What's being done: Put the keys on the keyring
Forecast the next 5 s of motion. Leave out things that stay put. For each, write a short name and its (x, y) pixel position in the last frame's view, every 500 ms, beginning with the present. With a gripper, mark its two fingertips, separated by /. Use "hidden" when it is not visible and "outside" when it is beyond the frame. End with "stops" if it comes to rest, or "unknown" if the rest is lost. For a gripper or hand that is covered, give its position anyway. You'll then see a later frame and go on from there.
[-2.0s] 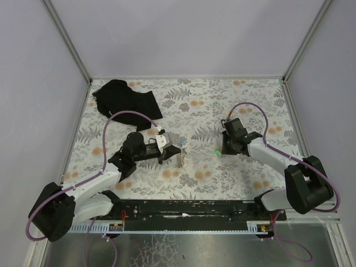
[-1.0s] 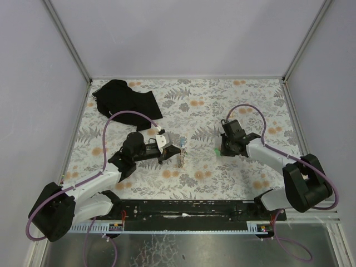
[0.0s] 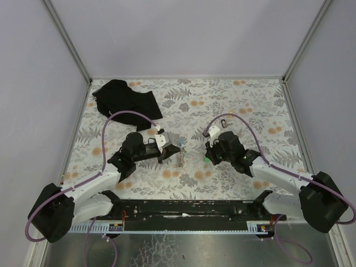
key with green tag: (207, 159) (199, 156) (194, 155) (190, 156) (188, 158) stops
robot's left gripper: (181, 149)/(181, 150) (181, 150)/(181, 150) (182, 153)/(182, 153) (183, 156)/(183, 156) stops
robot's right gripper: (206, 155)/(206, 155) (198, 151)/(198, 151) (194, 151)/(194, 151) (191, 154)/(191, 154) (189, 155)/(189, 155) stops

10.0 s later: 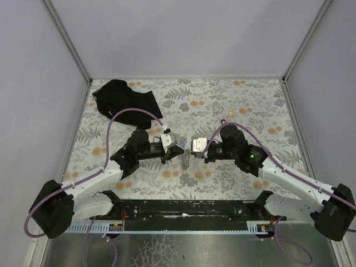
robot's left gripper: (185, 151)/(185, 152) (184, 152)/(184, 152) (185, 153)/(185, 153) (185, 153)/(185, 153) (184, 149)/(185, 149) (183, 144)/(185, 146) (184, 143)/(186, 149) (186, 147)/(188, 153) (189, 151)/(189, 151) (187, 148)/(187, 148) (186, 146)/(186, 146)

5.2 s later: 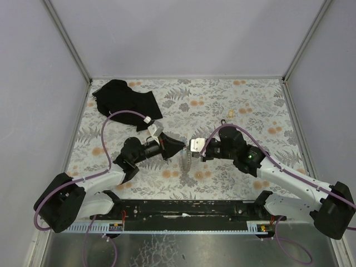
robot's left gripper: (184, 143)/(185, 144) (185, 141)/(187, 146) (184, 137)/(187, 143) (182, 137)/(186, 143) (183, 140)/(186, 146) (187, 146)/(189, 153) (187, 144)/(189, 150) (190, 148)/(190, 150) (190, 149)/(190, 150) (189, 144)/(189, 144) (188, 141)/(188, 141)

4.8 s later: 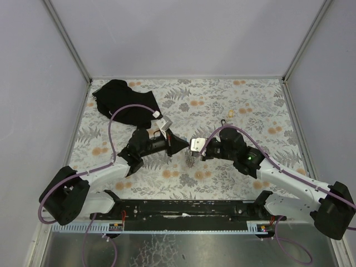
robot's left gripper: (188, 142)/(189, 142) (186, 140)/(186, 140) (181, 137)/(184, 139) (185, 139)/(187, 145) (188, 146)/(189, 149) (190, 147)/(190, 147) (189, 143)/(190, 143) (188, 140)/(188, 141) (187, 138)/(187, 139) (184, 135)/(186, 139) (187, 143)/(188, 150)

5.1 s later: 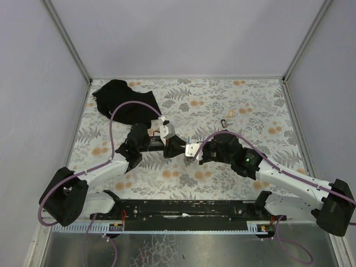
large metal keyring with blue handle: (189, 151) (189, 152) (190, 152) (191, 153) (189, 153) (188, 152) (188, 152) (187, 149) (191, 144) (194, 144) (195, 147)
robot's left gripper: (188, 144)/(189, 149) (190, 147)/(190, 149) (191, 147)/(191, 148) (191, 144)/(191, 144) (188, 141)/(188, 141) (187, 141)/(187, 141) (186, 141)/(187, 141) (177, 131)/(181, 136) (171, 136)/(178, 141) (159, 136)/(174, 142) (150, 136)/(166, 135)
robot's right gripper: (193, 147)/(193, 147) (193, 147)/(193, 147) (193, 147)/(193, 147) (195, 147)/(195, 147) (192, 146)/(192, 146) (190, 147)/(190, 147) (189, 149)/(189, 149) (192, 146)/(192, 146) (201, 148)/(201, 148) (200, 155)/(200, 155) (198, 160)/(210, 147)

